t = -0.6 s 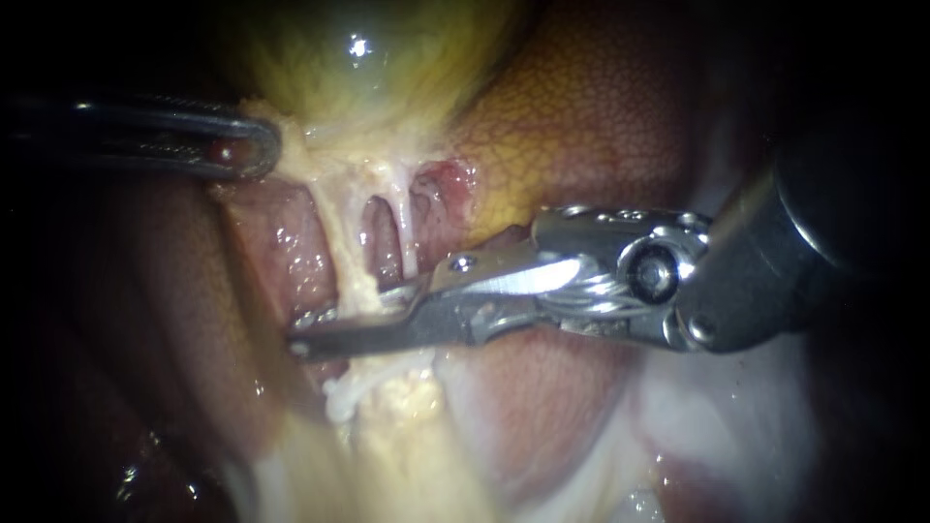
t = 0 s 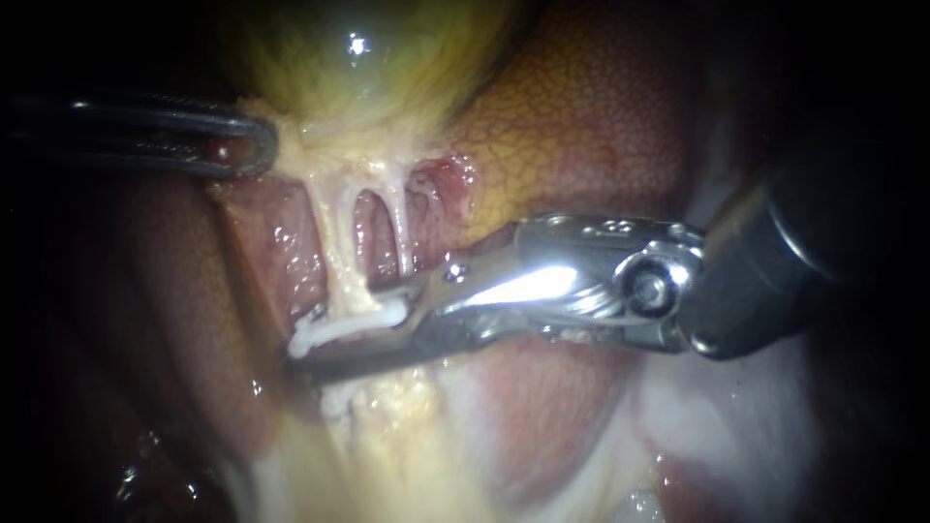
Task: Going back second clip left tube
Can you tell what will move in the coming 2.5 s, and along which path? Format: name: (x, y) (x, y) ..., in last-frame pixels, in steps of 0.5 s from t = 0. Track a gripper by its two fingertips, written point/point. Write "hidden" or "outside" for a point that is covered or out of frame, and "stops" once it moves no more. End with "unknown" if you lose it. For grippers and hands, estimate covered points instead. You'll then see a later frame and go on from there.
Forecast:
white surgical clip: (347, 325) (353, 317) (349, 318) (347, 320) (371, 328) (389, 336)
white surgical clip: (371, 379) (372, 373) (368, 375) (366, 375) (386, 385) (403, 394)
green gallbladder: (363, 65) (360, 65) (359, 67) (357, 68) (379, 76) (397, 81)
cream-coloured cystic duct: (343, 266) (344, 267) (340, 269) (339, 269) (368, 279) (391, 288)
left gripper: (276, 139)/(272, 157) (272, 138)/(267, 155) (269, 139)/(264, 157) (267, 141)/(263, 158) (313, 156)/(309, 174) (350, 169)/(346, 186)
right gripper: (298, 325)/(286, 368) (371, 280)/(328, 391) (443, 291)/(443, 401) (554, 253)/(558, 370) (560, 250)/(565, 366) (565, 247)/(571, 363)

